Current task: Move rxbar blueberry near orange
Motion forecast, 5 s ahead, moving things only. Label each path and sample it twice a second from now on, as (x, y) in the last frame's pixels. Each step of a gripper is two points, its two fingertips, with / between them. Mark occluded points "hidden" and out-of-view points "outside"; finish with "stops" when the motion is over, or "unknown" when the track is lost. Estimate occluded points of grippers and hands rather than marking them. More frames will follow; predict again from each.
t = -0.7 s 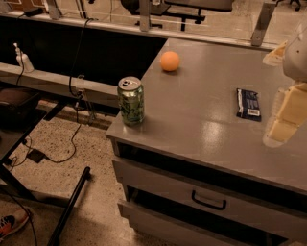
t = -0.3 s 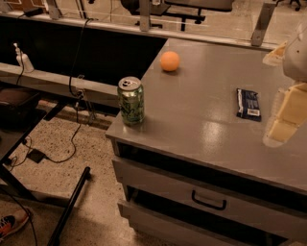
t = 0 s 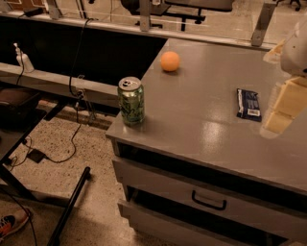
dark blue rxbar blueberry bar: (248, 105) (248, 105) (248, 105) (248, 105) (248, 105) (247, 104) (246, 103) (243, 97) (236, 82) (225, 70) (213, 66)
robot gripper: (266, 135)/(265, 59) (255, 113)/(262, 74) (248, 108)/(258, 85) (244, 113)/(255, 92) (239, 116)/(249, 99) (239, 113)/(246, 103) (239, 112)/(244, 105) (237, 107)/(241, 100) (232, 92)/(236, 85) (221, 80)/(225, 74) (209, 76)/(213, 69)

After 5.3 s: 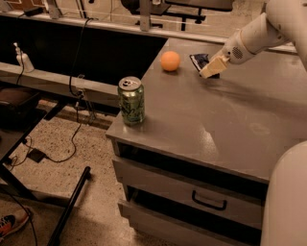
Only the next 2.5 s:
dark blue rxbar blueberry bar: (205, 66) (197, 67) (195, 69) (193, 73) stops
robot gripper: (202, 75)/(206, 69) (195, 77)/(198, 70) (193, 78)/(197, 71) (190, 81)/(196, 71) (192, 80)/(201, 65) (195, 78)/(205, 60)

